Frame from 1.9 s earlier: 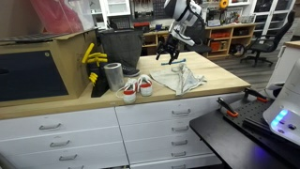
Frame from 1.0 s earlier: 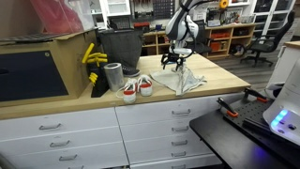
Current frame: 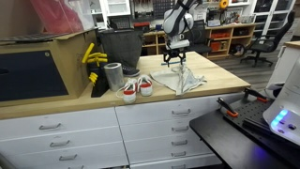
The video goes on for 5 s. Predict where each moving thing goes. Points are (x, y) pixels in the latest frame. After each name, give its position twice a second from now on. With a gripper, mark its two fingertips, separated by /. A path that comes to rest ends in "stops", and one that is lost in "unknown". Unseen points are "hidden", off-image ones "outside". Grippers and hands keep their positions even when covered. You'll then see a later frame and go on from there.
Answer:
gripper: (181, 64)/(169, 67) (187, 67)/(177, 70) (184, 70)/(180, 72) (176, 67)/(176, 67) (167, 66)/(167, 66) (162, 68)/(160, 68) (165, 68)/(156, 68) (170, 66)/(158, 65) (171, 69)/(159, 68) (166, 72)/(155, 72) (165, 67)/(154, 68)

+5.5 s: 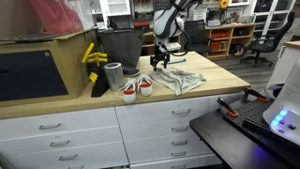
gripper: (165, 68)/(155, 71) (163, 70)/(159, 72) (157, 70)/(156, 70) (154, 70)/(151, 71) (158, 65)/(149, 66) (168, 63)/(158, 64) (169, 68)/(161, 69) (162, 71)/(160, 71) (160, 73)/(160, 73) (163, 72)/(163, 72) (168, 69)/(168, 69)

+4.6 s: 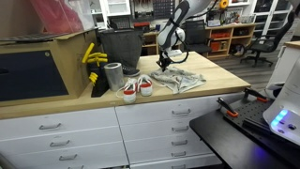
light grey patterned cloth: (178, 79) (179, 77) (180, 75) (181, 73) (186, 73) (191, 73) (195, 74) (195, 75) (195, 75) (194, 75) (190, 75)
gripper: (164, 71)/(164, 71) (169, 69)/(169, 69) (175, 66)/(175, 66) (180, 64)/(180, 64) (191, 64)/(191, 64) (206, 68)/(206, 68) (211, 71)/(211, 71) (207, 70)/(207, 70) (206, 72)/(206, 72) (203, 69)/(202, 69) (194, 69)/(191, 70)

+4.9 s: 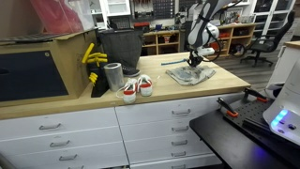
gripper: (194, 69)/(193, 69) (201, 69)/(195, 70) (196, 70)/(196, 70) (195, 72)/(195, 72) (200, 70)/(200, 70) (202, 69)/(201, 69) (207, 66)/(201, 69) (209, 64)/(199, 68) (208, 58)/(198, 62) (205, 56)/(194, 59) (197, 64)/(185, 64)

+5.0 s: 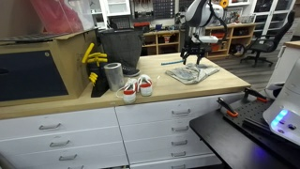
light grey patterned cloth: (192, 73) (192, 73) (192, 73) (192, 73) (192, 73) (191, 74) (189, 75) (186, 76) (182, 77) (181, 76) (183, 74)
gripper: (197, 64)/(185, 64) (195, 74)/(183, 74) (189, 77)/(178, 77) (182, 76)/(173, 78) (181, 77)/(173, 81) (179, 79)/(176, 81) (174, 82)/(174, 82) (166, 86)/(165, 86) (166, 84)/(166, 84) (171, 75)/(171, 75) (174, 70)/(174, 70)

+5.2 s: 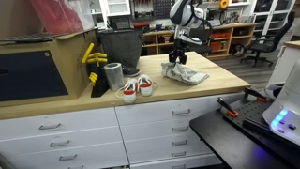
light grey patterned cloth: (184, 74) (185, 72) (185, 72) (186, 71) (189, 69) (190, 68) (189, 67) (188, 66) (189, 70) (189, 72) (189, 72)
gripper: (176, 69)/(176, 69) (178, 65)/(178, 65) (180, 65)/(180, 65) (183, 62)/(183, 62) (193, 57)/(193, 57) (195, 57)/(195, 57) (187, 54)/(187, 54) (185, 52)/(185, 52) (196, 59)/(194, 58) (199, 60)/(193, 57) (191, 55)/(183, 50)

